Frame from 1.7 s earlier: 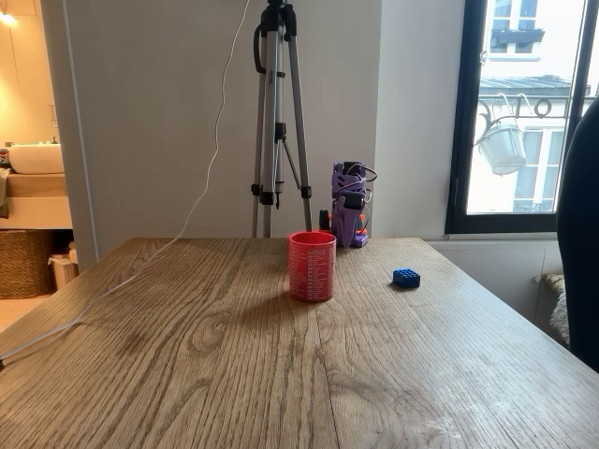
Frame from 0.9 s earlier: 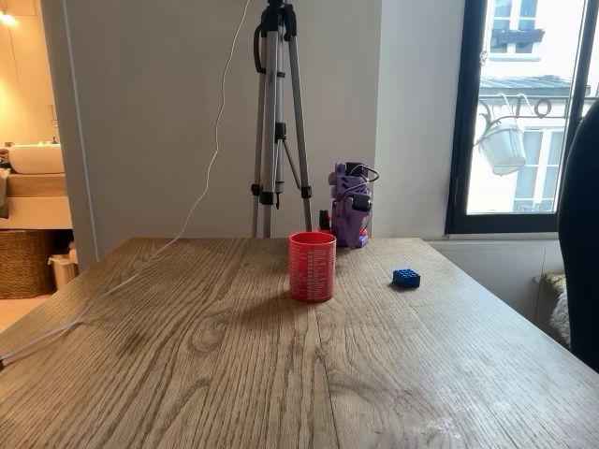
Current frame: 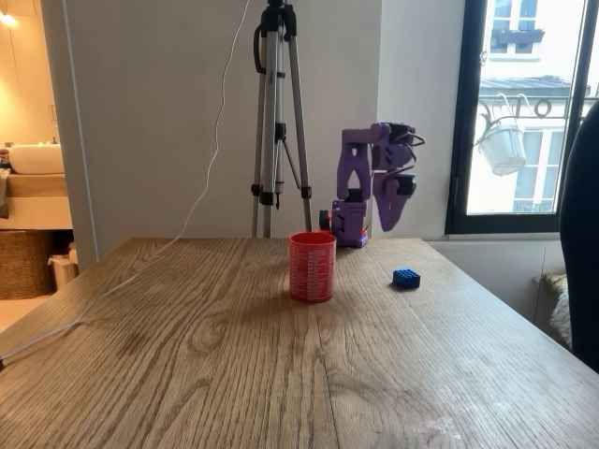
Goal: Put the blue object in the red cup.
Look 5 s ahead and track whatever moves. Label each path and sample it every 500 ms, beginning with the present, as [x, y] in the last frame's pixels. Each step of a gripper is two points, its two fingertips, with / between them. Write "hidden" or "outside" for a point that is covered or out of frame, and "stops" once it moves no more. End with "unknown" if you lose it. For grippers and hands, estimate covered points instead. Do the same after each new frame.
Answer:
blue toy brick: [406, 279] [406, 279] [406, 279] [406, 279] [406, 279] [406, 279] [406, 279] [406, 279] [405, 278] [401, 261] [393, 221]
purple robot gripper: [385, 230]/[388, 231] [392, 245]/[396, 246] [399, 260]/[403, 261] [401, 262]/[406, 263] [402, 261]/[407, 261] [395, 265]/[429, 272] [389, 268]/[430, 280] [383, 272]/[418, 286] [386, 273]/[414, 287] [386, 259]/[409, 267] [377, 222]/[398, 217]

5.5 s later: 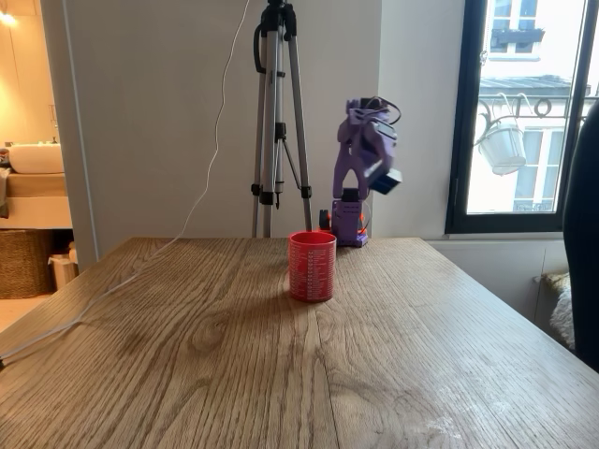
blue toy brick: [386, 181] [361, 190] [339, 199] [331, 209] hidden hidden hidden hidden hidden hidden hidden
purple robot gripper: [369, 184]/[387, 168] [347, 195]/[359, 182] [328, 205]/[335, 196] [321, 214]/[326, 206] [316, 219]/[319, 216] [310, 224]/[313, 226] [311, 226]/[312, 230] [320, 224]/[321, 226] [329, 222]/[331, 222] [351, 190]/[353, 188] [374, 157]/[378, 155]

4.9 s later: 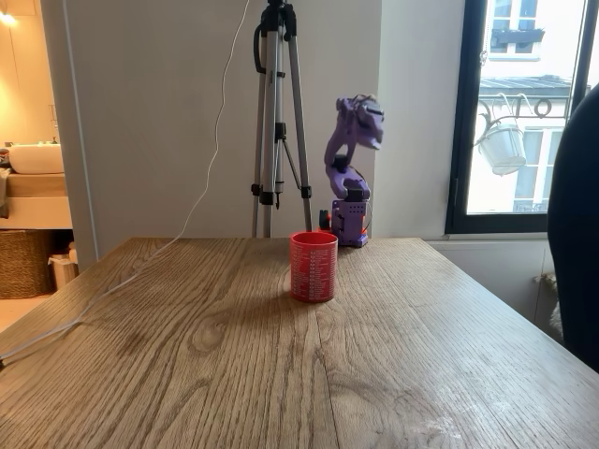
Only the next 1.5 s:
purple robot gripper: [375, 148]/[379, 146] [371, 192]/[374, 191] [362, 224]/[365, 224] [350, 247]/[353, 249]

